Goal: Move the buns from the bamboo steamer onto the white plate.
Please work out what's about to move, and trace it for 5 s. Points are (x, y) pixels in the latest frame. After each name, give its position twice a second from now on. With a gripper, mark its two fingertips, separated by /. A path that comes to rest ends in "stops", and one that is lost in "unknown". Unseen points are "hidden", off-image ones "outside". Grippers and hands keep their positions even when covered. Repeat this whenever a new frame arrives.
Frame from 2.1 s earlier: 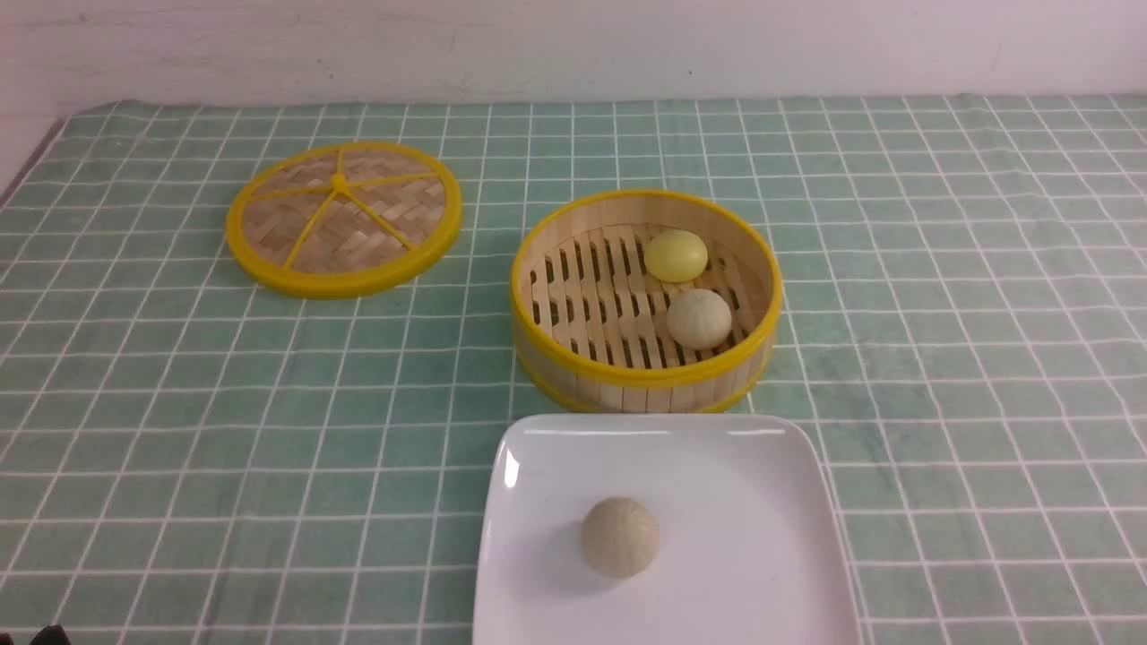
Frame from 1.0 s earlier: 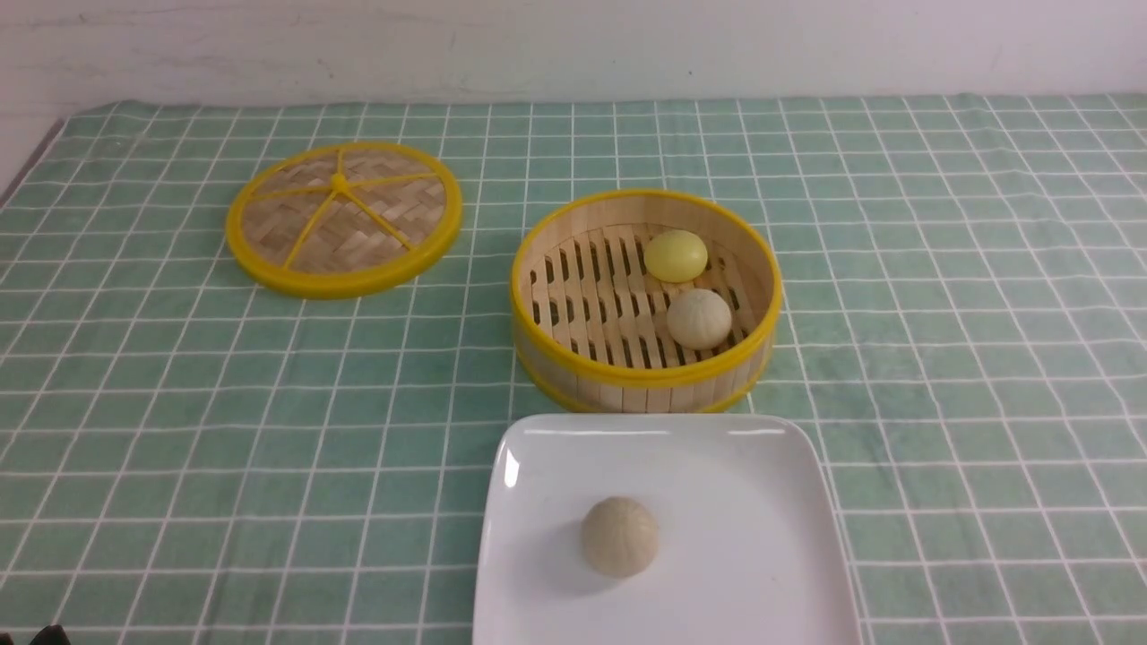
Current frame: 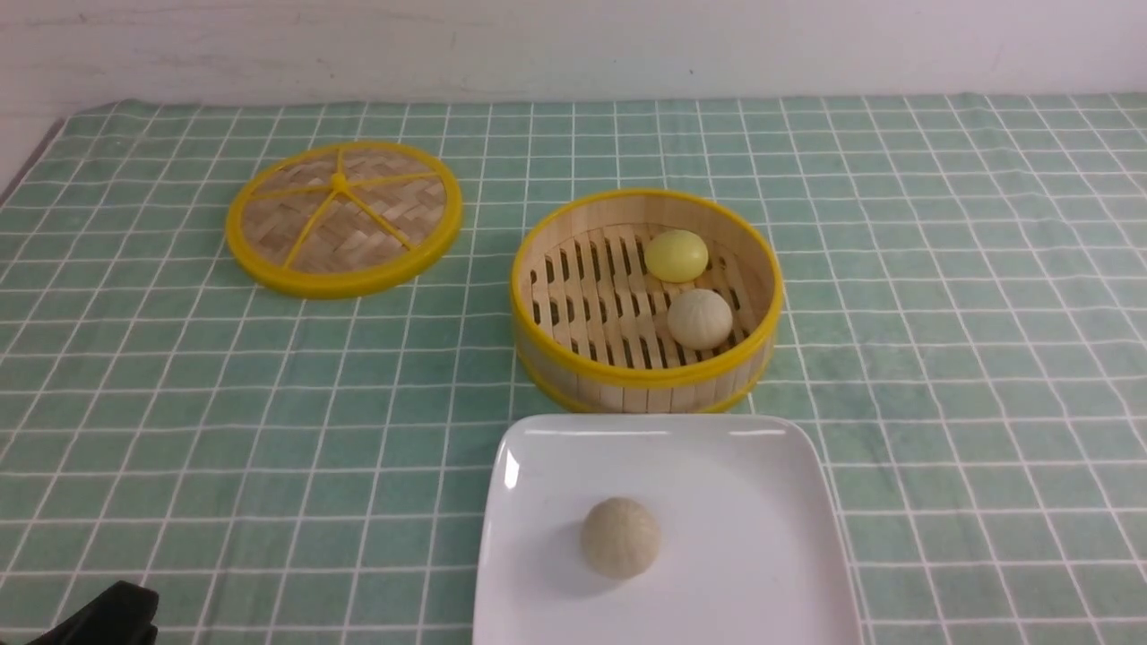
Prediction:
beige bun: (699, 319) (699, 319) (699, 319) (699, 319) (699, 322) (741, 400) (730, 525) stops
left gripper: (140, 588)/(154, 631) (158, 615)/(179, 641) outside outside outside outside outside outside outside outside outside
right gripper: outside outside (851, 358)/(862, 382) (718, 287)/(747, 316) (665, 300)/(713, 321) (701, 365)/(751, 395) (700, 502)/(747, 522) (677, 439)/(729, 452) (629, 252)/(681, 269) (629, 209)/(680, 231) (628, 229)/(676, 249)

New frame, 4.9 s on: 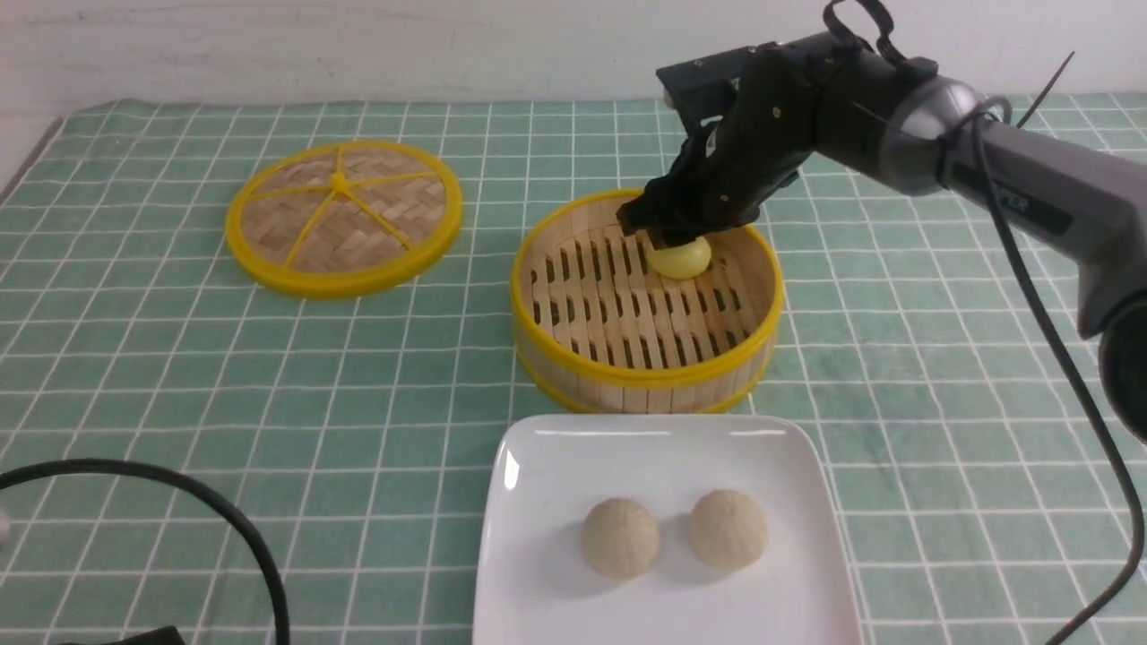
yellow bun: (679, 253) (681, 262) (673, 355) (665, 449) (667, 486) stops
right gripper: (627, 226)/(674, 245) (633, 244)/(683, 262) (620, 330)/(671, 350) (608, 416)/(660, 438) (609, 453)/(649, 486) (625, 324)/(658, 360) (1070, 276)/(1093, 315) outside outside outside outside

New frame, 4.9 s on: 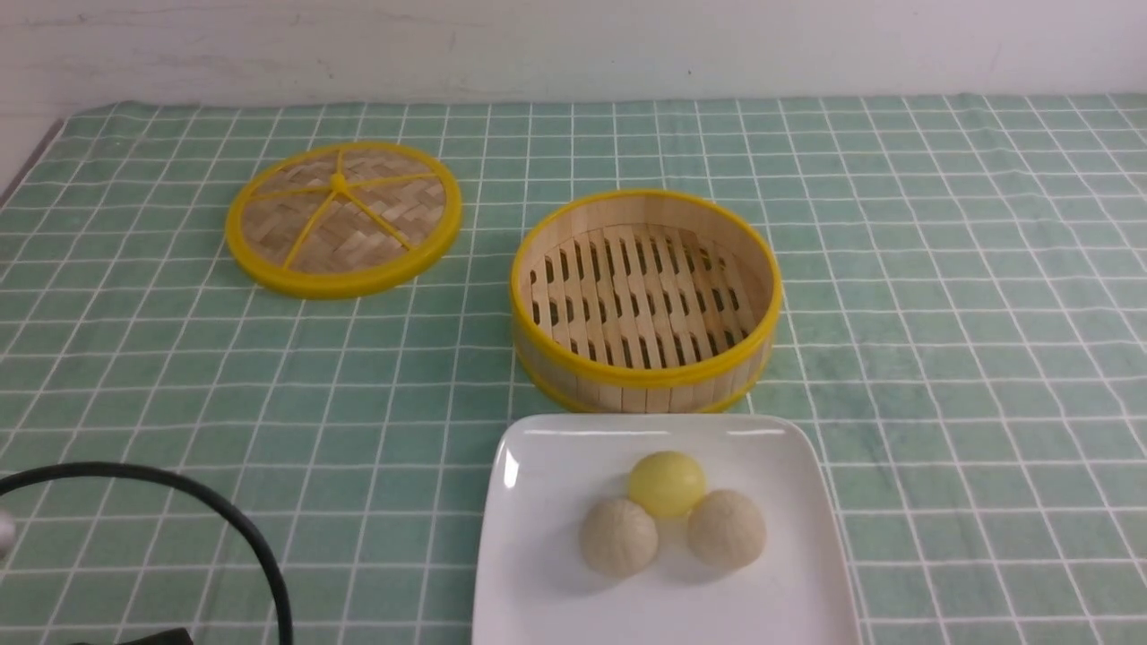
left gripper: outside outside outside outside outside (172, 554)/(186, 584) (171, 527)/(184, 557) (170, 500)/(183, 530) outside outside outside

